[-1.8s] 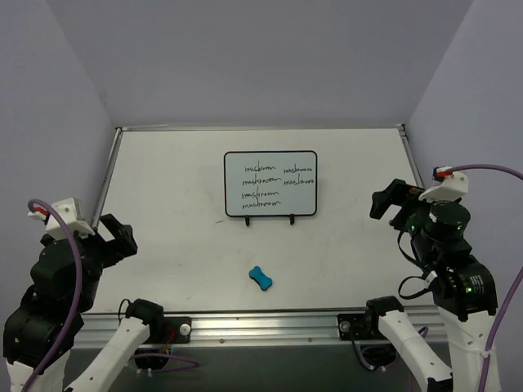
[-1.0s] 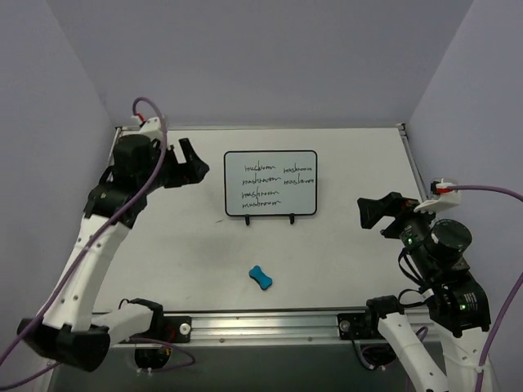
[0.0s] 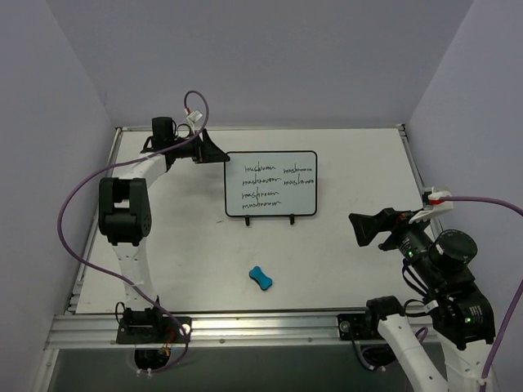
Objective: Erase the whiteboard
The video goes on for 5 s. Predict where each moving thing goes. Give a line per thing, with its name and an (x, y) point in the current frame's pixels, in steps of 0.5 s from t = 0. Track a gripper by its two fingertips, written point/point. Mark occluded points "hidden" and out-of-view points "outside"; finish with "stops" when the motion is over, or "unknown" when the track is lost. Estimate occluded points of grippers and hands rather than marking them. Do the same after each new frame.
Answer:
robot's left gripper: (223, 158)/(230, 157) (237, 162)/(240, 162) (241, 165)/(241, 165) (233, 171)/(233, 171) (229, 172)/(229, 172) stops
robot's right gripper: (351, 215)/(380, 212) (346, 217)/(371, 213) (344, 218)/(369, 214) (332, 224)/(351, 220) (300, 231)/(323, 227) (241, 272)/(264, 257) (240, 269)/(258, 258) (252, 277)/(267, 268) (254, 282)/(264, 275) stops

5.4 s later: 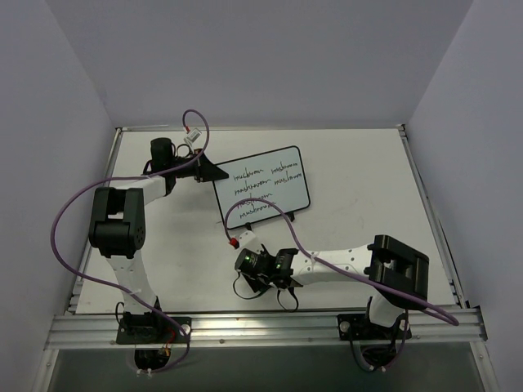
robot's right gripper: (254, 281)/(262, 274) (254, 281)/(261, 275) (255, 280)/(260, 276) (268, 218)/(274, 217) (250, 175)/(255, 174) (229, 176)/(234, 175) (228, 171)/(233, 171) (238, 165)/(243, 165) (277, 156)/(282, 156) (259, 166)/(264, 165) (234, 181)/(239, 180)

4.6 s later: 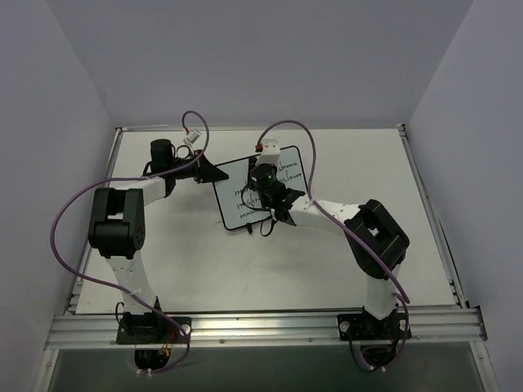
blue bone-shaped eraser: hidden hidden hidden hidden hidden hidden hidden (270, 181) (276, 177) (291, 171) (295, 172)
robot's right gripper: (251, 170)/(257, 170) (233, 179)/(239, 179) (234, 174)/(239, 173) (256, 165)/(261, 165) (292, 158)/(297, 159) (292, 156)/(297, 156) (293, 158)/(297, 158) (287, 173)/(291, 174) (263, 181)/(268, 180) (299, 167)/(304, 168) (299, 170)/(303, 171)

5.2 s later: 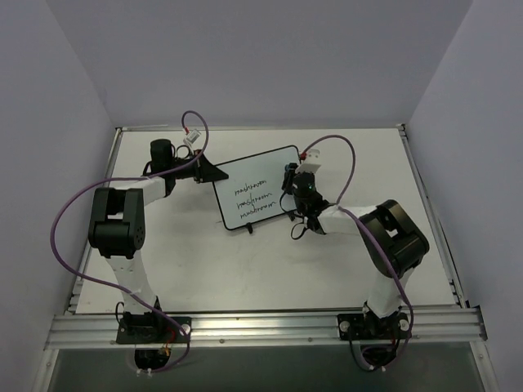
blue bone-shaped eraser: (289, 175) (240, 179) (246, 186) hidden (230, 187) hidden hidden hidden hidden hidden hidden
robot's right gripper: (285, 174)/(290, 174) (226, 181)/(231, 180) (243, 185)/(248, 186) (246, 189)/(251, 190) (229, 186)/(234, 186) (241, 164)/(246, 165) (246, 162)/(251, 163) (305, 155)/(309, 157) (308, 176)/(312, 178) (296, 167)/(301, 168) (232, 214)/(236, 212)

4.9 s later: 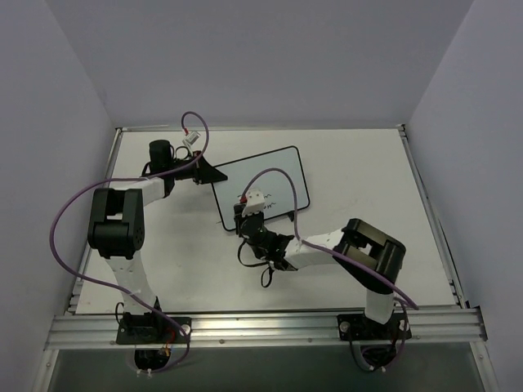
blue bone-shaped eraser: hidden (244, 198) (274, 190) (243, 195) (248, 201) (270, 197) (273, 198) (255, 205) (250, 206) (272, 202) (274, 202)
robot's right gripper: (238, 212)/(242, 211) (238, 199)/(242, 199) (273, 188)/(277, 189) (232, 201)/(236, 200) (236, 206)/(240, 207) (270, 195)/(274, 196) (280, 195)/(283, 197) (249, 208)/(253, 209) (242, 209)/(246, 209) (283, 198)/(286, 200) (272, 202)/(276, 203)

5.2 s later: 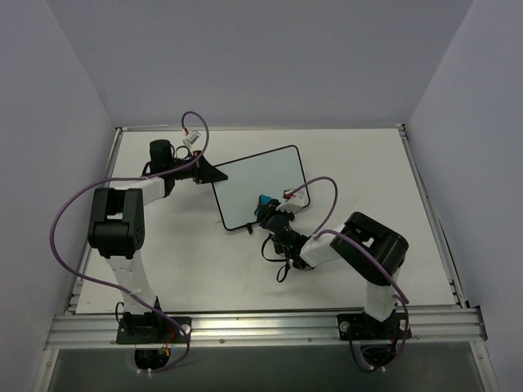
blue bone-shaped eraser: (262, 205) (309, 181) hidden hidden hidden (358, 207) (358, 207) hidden hidden hidden (356, 208)
robot's left gripper: (226, 177)/(227, 177) (228, 172)/(228, 172) (228, 169)/(228, 169) (227, 170)/(227, 170) (229, 167)/(229, 167) (227, 169)/(227, 169) (227, 170)/(227, 170) (226, 170)/(227, 171) (224, 170)/(226, 172) (218, 166)/(227, 172) (207, 149)/(221, 154)
robot's right gripper: (261, 204)/(264, 205) (308, 181)/(312, 182) (341, 202)/(345, 204) (355, 205)/(358, 207) (358, 200)/(362, 201) (357, 200)/(361, 202) (357, 199)/(361, 201) (357, 198)/(362, 199) (357, 198)/(362, 199) (357, 198)/(362, 199) (353, 206)/(357, 207)

